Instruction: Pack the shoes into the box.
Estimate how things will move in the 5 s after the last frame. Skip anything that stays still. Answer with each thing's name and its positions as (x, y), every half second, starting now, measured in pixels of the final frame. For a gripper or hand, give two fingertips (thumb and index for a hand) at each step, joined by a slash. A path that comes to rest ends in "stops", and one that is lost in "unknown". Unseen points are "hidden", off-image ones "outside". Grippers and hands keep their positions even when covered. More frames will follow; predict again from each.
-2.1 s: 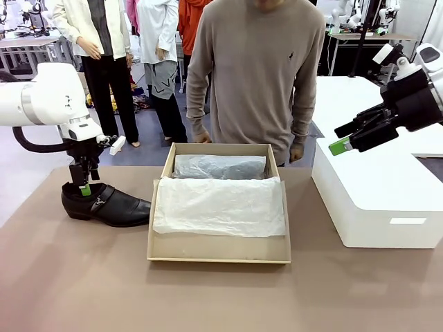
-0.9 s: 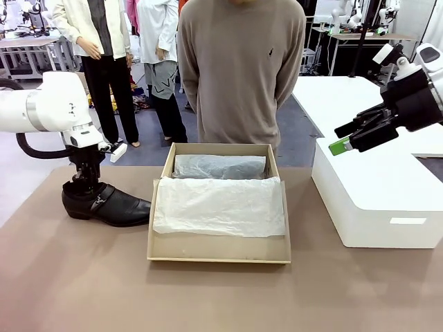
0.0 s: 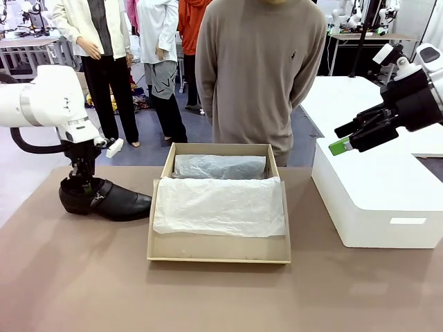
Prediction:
black leather shoe: (105, 200) (101, 178) (101, 160) (100, 142) (108, 139) (125, 135) (145, 136) (144, 136) (159, 130) (172, 132) (179, 133)
robot's left gripper: (90, 192)/(91, 192) (73, 163)/(74, 162) (76, 144)/(76, 144) (80, 140)/(80, 140) (82, 142)/(82, 142) (108, 134)/(107, 134) (131, 136)/(129, 136) (127, 138)/(126, 138) (149, 130)/(147, 131) (176, 136)/(175, 137) (183, 136)/(182, 137)

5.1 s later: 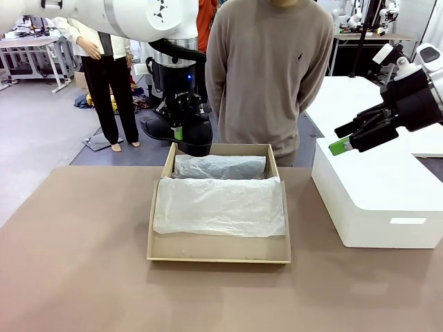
black leather shoe: (180, 133) (190, 138) (210, 144) (220, 146) (222, 149) (224, 156) (224, 159) (225, 161) (225, 165) (225, 167) (225, 169)
robot's left gripper: (182, 136)/(181, 137) (197, 142)/(196, 143) (227, 148)/(227, 149) (239, 153)/(239, 154) (239, 152)/(239, 153) (243, 160)/(243, 161) (244, 163)/(244, 164) (245, 165)/(245, 166) (245, 169)/(245, 169) (247, 174)/(247, 175) (248, 174)/(248, 175)

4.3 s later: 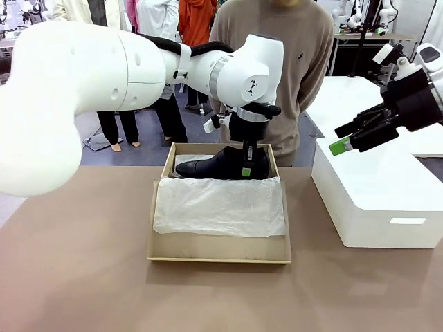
robot's left gripper: (246, 172)/(246, 173) (247, 175)/(247, 176) (249, 175)/(249, 175) (248, 178)/(248, 178) (247, 175)/(247, 181) (244, 152)/(244, 166) (240, 138)/(241, 154) (241, 139)/(242, 155) (241, 139)/(242, 155) (239, 136)/(236, 152) (211, 119)/(190, 130)

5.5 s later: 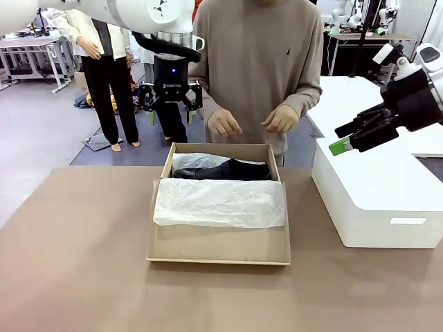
white tissue paper: (219, 203) (219, 203) (219, 203) (219, 203) (220, 201) (220, 197) (221, 192) (221, 168) (223, 162) (223, 164) (223, 166)
hand on the left: (233, 129)/(241, 133) (234, 151)/(239, 156) (232, 148)/(237, 152) (219, 148)/(221, 155) (201, 153)/(200, 164) (201, 159)/(199, 173) (201, 166)/(197, 181) (198, 154)/(200, 165) (198, 145)/(200, 152) (201, 149)/(196, 158) (203, 156)/(190, 165)
hand on the right: (262, 124)/(267, 130) (244, 154)/(245, 160) (240, 151)/(239, 157) (235, 152)/(234, 159) (233, 160)/(235, 169) (236, 167)/(242, 178) (238, 173)/(249, 186) (248, 153)/(247, 162) (245, 146)/(241, 153) stops
robot's left gripper: (189, 122)/(156, 123) (189, 124)/(156, 123) (189, 124)/(155, 123) (154, 119)/(122, 109) (116, 126)/(97, 108) (117, 130)/(103, 111) (117, 129)/(103, 111) (94, 128)/(92, 108) (80, 142)/(93, 122) (80, 144)/(94, 126) (88, 142)/(94, 134)

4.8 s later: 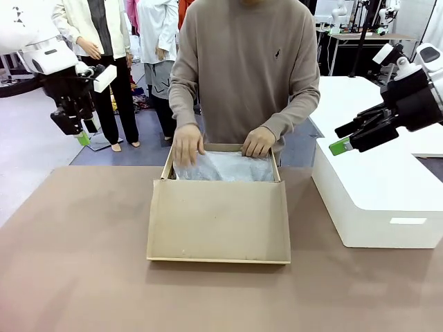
robot's left gripper: (86, 143)/(95, 131) (91, 139)/(93, 137) (92, 139)/(92, 139) (95, 139)/(95, 139) (112, 152)/(112, 152) (118, 170)/(118, 170) (122, 177)/(122, 177) (122, 176)/(122, 176) (135, 186)/(135, 186) (144, 193)/(144, 193) (150, 199)/(150, 199)

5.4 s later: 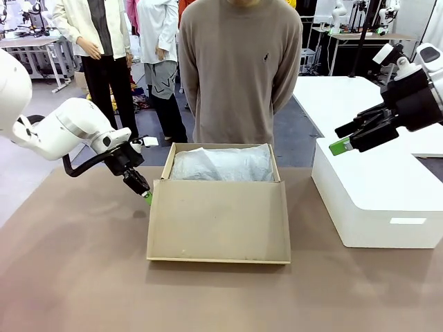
cardboard shoebox lid: (219, 221) (219, 221) (219, 221) (219, 220) (220, 212) (221, 191) (221, 159) (221, 147) (221, 157) stops
robot's left gripper: (155, 203)/(155, 203) (158, 208)/(158, 208) (160, 211)/(160, 211) (158, 213)/(158, 213) (158, 206)/(158, 206) (157, 194)/(157, 194) (156, 174)/(156, 174) (164, 163)/(164, 163) stops

